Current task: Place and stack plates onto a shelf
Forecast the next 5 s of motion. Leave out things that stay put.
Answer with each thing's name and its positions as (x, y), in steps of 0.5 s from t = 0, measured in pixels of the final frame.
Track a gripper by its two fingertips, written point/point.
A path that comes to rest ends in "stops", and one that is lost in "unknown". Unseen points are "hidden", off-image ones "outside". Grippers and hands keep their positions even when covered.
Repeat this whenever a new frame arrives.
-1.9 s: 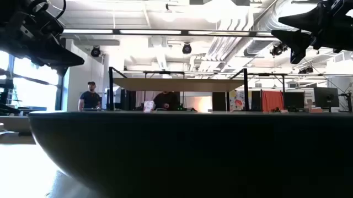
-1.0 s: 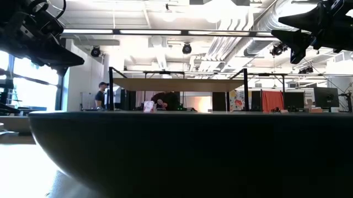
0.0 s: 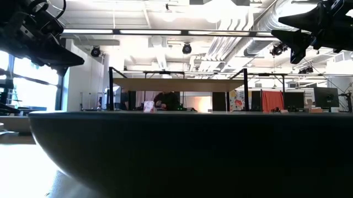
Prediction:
robot's left gripper: (83, 63)/(83, 62) (83, 63)/(83, 62) (87, 53)/(86, 52) (93, 30)/(92, 29) (92, 14)/(91, 13) (89, 8)/(89, 7) outside outside outside stops
robot's right gripper: (279, 20)/(273, 31) (279, 20)/(273, 31) (279, 20)/(273, 31) (279, 20)/(273, 31) (278, 20)/(272, 33) (276, 14)/(273, 25) (275, 9)/(275, 16) (279, 27)/(281, 30) (289, 67)/(289, 68) (288, 89)/(288, 90) (274, 106)/(274, 105)

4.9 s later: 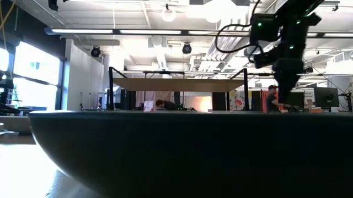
robot's left gripper: outside outside outside outside outside (94, 5)/(94, 4) stops
robot's right gripper: (278, 104)/(278, 104) (272, 117)/(273, 114) (272, 122)/(273, 119) (275, 121)/(275, 118) (276, 122)/(276, 118) (283, 112)/(282, 111) (279, 117)/(279, 116) (277, 117)/(281, 116) (282, 126)/(283, 122) (279, 129)/(279, 125) (280, 130)/(281, 129)

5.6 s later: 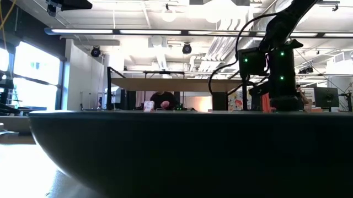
beige plate: hidden hidden hidden (274, 85) (250, 72) (226, 60) (214, 58) (209, 64) (204, 70) (202, 75) (203, 79)
robot's left gripper: (93, 8)/(94, 7) (93, 8)/(94, 7) (93, 8)/(94, 7) (93, 8)/(94, 7) (93, 12)/(93, 12) (91, 17)/(92, 16) stops
robot's right gripper: (286, 127)/(286, 127) (287, 115)/(287, 115) (283, 105)/(283, 105) (268, 80)/(268, 80) (247, 52)/(247, 52) (226, 49)/(226, 49) (214, 55)/(214, 55) (213, 66)/(213, 66) (214, 69)/(214, 69) stops

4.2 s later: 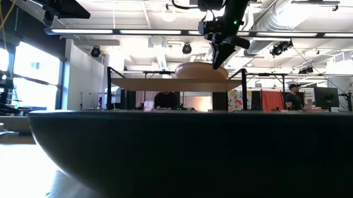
beige plate: (202, 72) (202, 76) (203, 80) stops
robot's left gripper: (91, 17)/(92, 17) (91, 17)/(92, 17) (91, 17)/(92, 17) (90, 27)/(91, 26) (82, 28)/(83, 28) (89, 47)/(90, 47) (91, 54)/(92, 54) (77, 66)/(77, 65) (65, 84)/(65, 84) (60, 91)/(60, 91) (75, 90)/(75, 90)
robot's right gripper: (214, 69)/(214, 69) (215, 69)/(214, 69) (214, 67)/(213, 66) (204, 38)/(203, 37) (205, 31)/(204, 31) (204, 30)/(204, 31) (205, 28)/(205, 28) stops

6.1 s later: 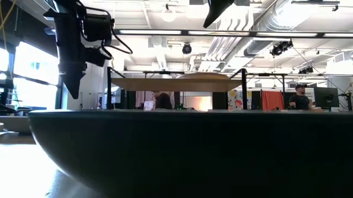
robot's left gripper: (77, 97)/(77, 98) (83, 99)/(84, 100) (85, 98)/(84, 99) (73, 104)/(71, 106) (65, 113)/(62, 115) (71, 114)/(67, 116) (72, 114)/(69, 116) (73, 116)/(70, 118) (70, 121)/(67, 123) (67, 124)/(65, 125) (67, 122)/(67, 122)

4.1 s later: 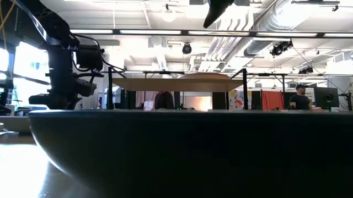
orange plate: hidden hidden hidden (80, 102) (88, 74) (100, 43) (123, 28) (138, 30) (147, 37) (151, 34) (155, 31)
robot's left gripper: (69, 122)/(66, 124) (67, 123)/(66, 124) (68, 120)/(68, 120) (69, 105)/(69, 105) (79, 78)/(79, 78) (99, 43)/(99, 43) (110, 32)/(110, 32) (118, 38)/(118, 38) (126, 43)/(126, 43) (134, 42)/(134, 42) (140, 39)/(140, 39)
robot's right gripper: (204, 27)/(204, 28) (204, 27)/(204, 28) (204, 27)/(204, 28) (204, 27)/(204, 28) (204, 27)/(204, 28) (204, 26)/(204, 28) (192, 21)/(196, 23) outside (183, 2)/(188, 7) (178, 18)/(183, 22) (180, 22)/(185, 26)

